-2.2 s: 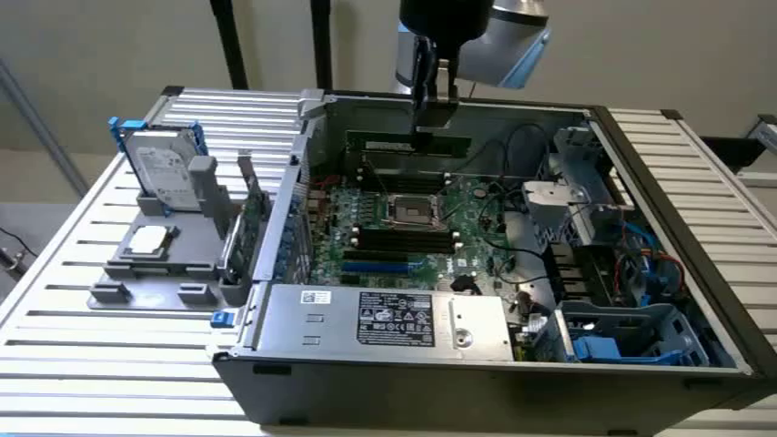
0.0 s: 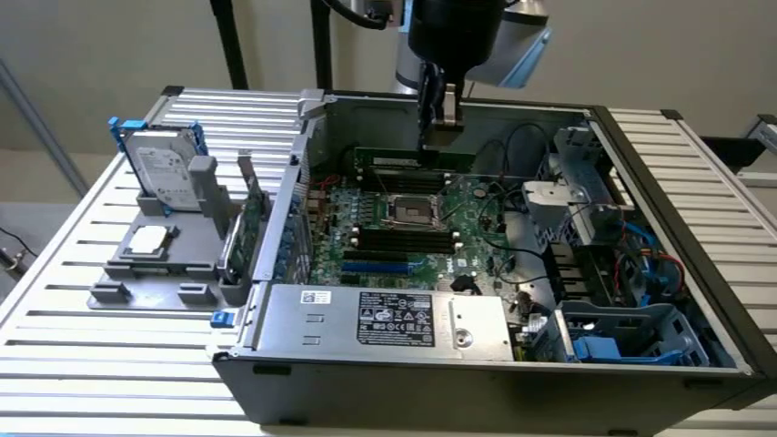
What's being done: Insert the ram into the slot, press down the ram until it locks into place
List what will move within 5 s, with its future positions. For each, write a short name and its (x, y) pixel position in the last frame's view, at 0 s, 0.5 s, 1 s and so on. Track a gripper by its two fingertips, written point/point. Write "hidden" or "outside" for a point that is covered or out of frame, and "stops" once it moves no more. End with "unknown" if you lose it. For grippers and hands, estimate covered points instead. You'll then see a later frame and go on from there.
green RAM stick: (414, 159) (419, 167) (421, 174) (421, 180) (420, 186) (418, 191) (418, 197) (417, 202) (415, 208) (414, 214) (412, 219)
gripper: (429, 149)/(429, 150) (434, 156)/(435, 157) (436, 162)/(436, 163) (434, 168)/(435, 169) (433, 173)/(433, 175) (432, 179)/(432, 180) (430, 184)/(431, 186) (429, 189)/(429, 191) (428, 195)/(428, 196) (427, 200)/(427, 202) (423, 205)/(423, 207)

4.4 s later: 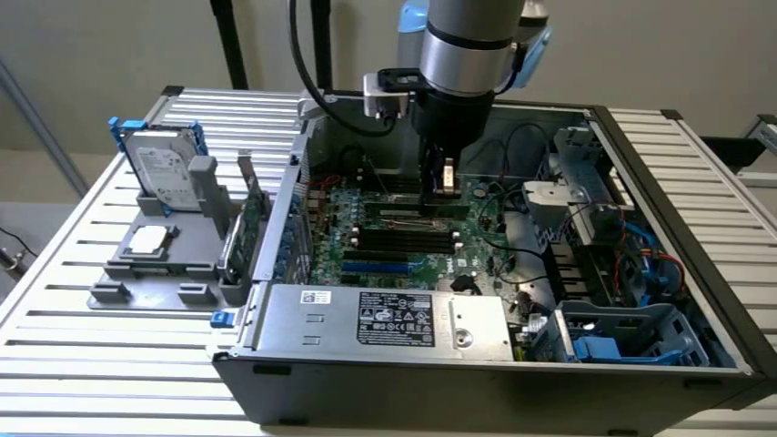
green RAM stick: (414, 212) (412, 218) (411, 223) (410, 227) (409, 231) (408, 234) stops
gripper: (427, 199)/(427, 200) (424, 204)/(424, 206) (420, 209)/(420, 210) (419, 213)/(419, 215) (418, 217)/(418, 219) (417, 220)/(417, 222) stops

